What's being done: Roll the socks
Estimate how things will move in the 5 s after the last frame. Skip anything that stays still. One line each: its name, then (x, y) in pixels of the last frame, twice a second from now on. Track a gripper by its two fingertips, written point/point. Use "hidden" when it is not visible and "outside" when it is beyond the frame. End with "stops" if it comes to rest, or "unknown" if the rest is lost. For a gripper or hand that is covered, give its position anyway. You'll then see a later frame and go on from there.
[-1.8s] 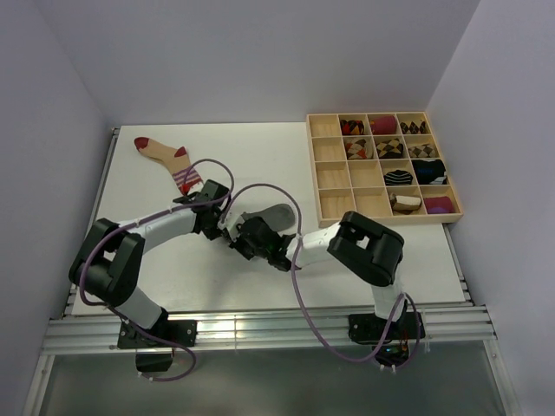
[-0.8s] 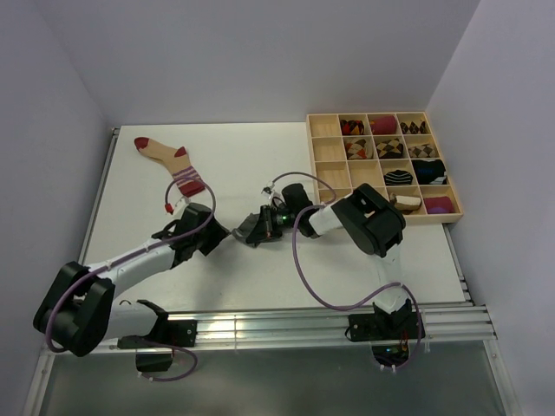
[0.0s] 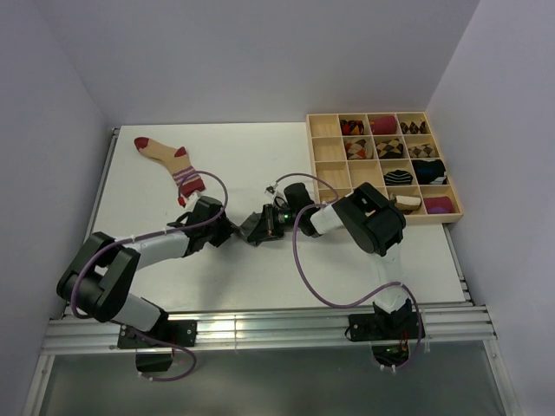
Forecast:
grey sock: (265, 224) (266, 224) (265, 227) (269, 225) (268, 226) (269, 226) (270, 228) (274, 230) stops
robot's left gripper: (229, 235)/(237, 228) (239, 230)/(242, 228) (234, 232)/(235, 231) (232, 234)/(233, 234) (232, 235)/(233, 234) (233, 231)/(236, 231) (218, 232)/(233, 222) (229, 241)/(243, 228) (242, 243)/(254, 232) (252, 238)/(256, 234) (247, 237)/(247, 237)
robot's right gripper: (249, 239)/(249, 239) (251, 237)/(253, 237) (253, 240)/(261, 235) (240, 255)/(248, 244) (235, 252)/(241, 242) (239, 247)/(239, 247) (253, 240)/(253, 240) (259, 243)/(259, 243) (264, 243)/(264, 243) (264, 243)/(264, 243) (265, 230)/(268, 231)

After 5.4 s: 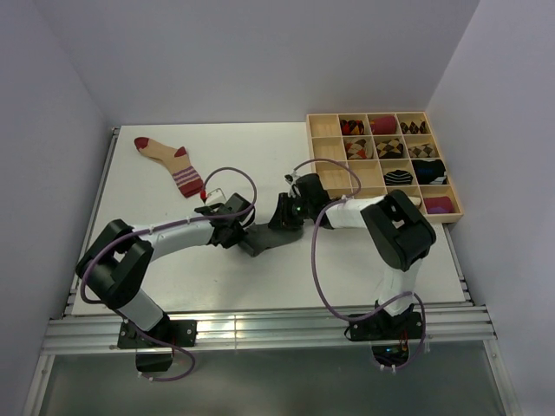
robot's left gripper: (237, 239)/(237, 239) (234, 240)/(234, 240) (234, 240)/(235, 240) (234, 240)/(235, 240) (235, 240)/(235, 240) (226, 240)/(237, 235) (222, 243)/(239, 231) (233, 235)/(244, 228) (236, 237)/(242, 234) (238, 237)/(247, 233) (241, 234)/(251, 229)
robot's right gripper: (269, 225)/(273, 225) (260, 213)/(264, 213) (258, 224)/(263, 222) (245, 243)/(251, 242) (242, 250)/(247, 248) (251, 246)/(251, 246) (256, 244)/(256, 244) stops

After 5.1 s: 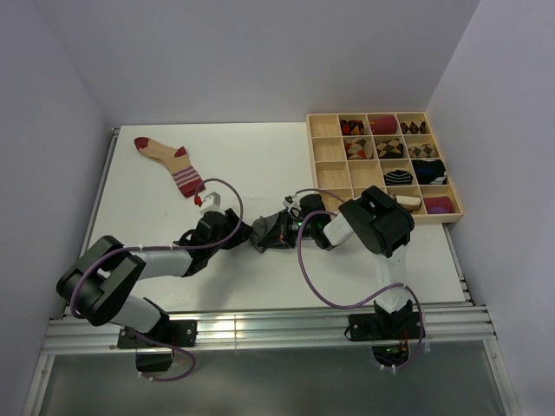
robot's left gripper: (242, 233)/(252, 229) (247, 230)/(253, 228) (247, 232)/(247, 232) (245, 234)/(245, 234) (245, 234)/(246, 234) (245, 234)/(246, 233) (225, 236)/(241, 226) (220, 235)/(236, 219) (235, 242)/(250, 230) (243, 237)/(255, 228) (251, 231)/(251, 231)
robot's right gripper: (260, 244)/(260, 244) (260, 244)/(260, 244) (261, 239)/(265, 239) (256, 253)/(265, 244) (251, 252)/(259, 242) (255, 249)/(255, 249) (260, 242)/(260, 242) (264, 243)/(264, 243) stops

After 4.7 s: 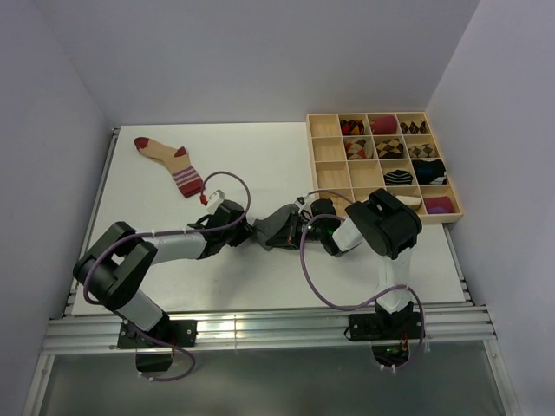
grey sock: (277, 225) (274, 225) (270, 225) (268, 226) (267, 226) (267, 226) (267, 228) (270, 226) (270, 227) stops
robot's left gripper: (248, 234)/(254, 230) (242, 233)/(243, 233) (238, 237)/(239, 236) (239, 238)/(239, 237) (238, 237)/(239, 236) (221, 239)/(239, 229) (220, 237)/(237, 222) (232, 238)/(249, 225) (240, 237)/(255, 227) (253, 230)/(257, 227) (244, 233)/(247, 232)
robot's right gripper: (268, 243)/(268, 243) (267, 237)/(272, 237) (255, 252)/(264, 244) (247, 254)/(255, 245) (251, 248)/(251, 248) (253, 245)/(253, 245) (265, 240)/(265, 240) (268, 240)/(268, 240) (269, 240)/(269, 240) (270, 239)/(270, 239) (268, 234)/(274, 233)

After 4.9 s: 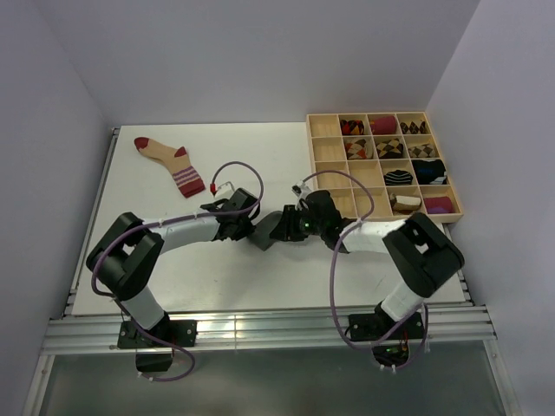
robot's left gripper: (246, 232)/(249, 231) (238, 237)/(241, 236) (236, 237)/(240, 235) (234, 237)/(241, 233) (223, 241)/(241, 225) (231, 233)/(249, 219) (241, 230)/(257, 220) (250, 225)/(254, 223) (249, 227)/(251, 226) stops
robot's right gripper: (270, 235)/(275, 235) (253, 254)/(260, 247) (247, 250)/(254, 244) (250, 248)/(250, 248) (261, 237)/(261, 237) (270, 236)/(270, 236) (269, 236)/(269, 236) (269, 236)/(269, 236) (264, 233)/(271, 231) (258, 249)/(267, 240) (256, 247)/(265, 237)

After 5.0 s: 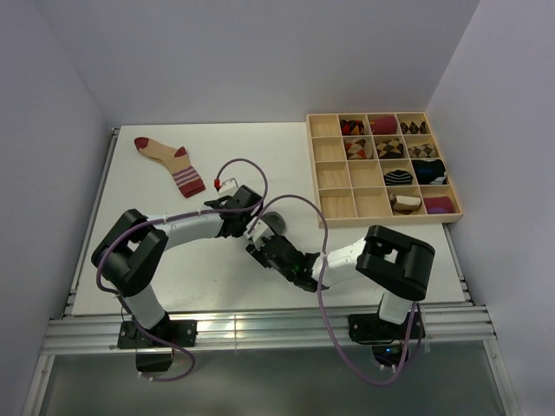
grey sock: (270, 225) (268, 225) (263, 223) (254, 226) (254, 226) (256, 225) (257, 225) (257, 224) (256, 227) stops
robot's left gripper: (247, 229)/(249, 228) (247, 229)/(249, 228) (228, 236)/(243, 227) (213, 237)/(229, 220) (221, 235)/(237, 221) (232, 236)/(248, 224) (235, 232)/(250, 221) (241, 227)/(250, 220) (241, 230)/(244, 228) stops
robot's right gripper: (256, 247)/(265, 237) (257, 242)/(259, 240) (257, 238)/(257, 238) (253, 239)/(253, 239) (260, 236)/(260, 236) (264, 233)/(264, 233) (264, 233)/(264, 233) (263, 233)/(263, 233) (259, 236)/(261, 236) (253, 246)/(262, 237) (246, 249)/(254, 240)

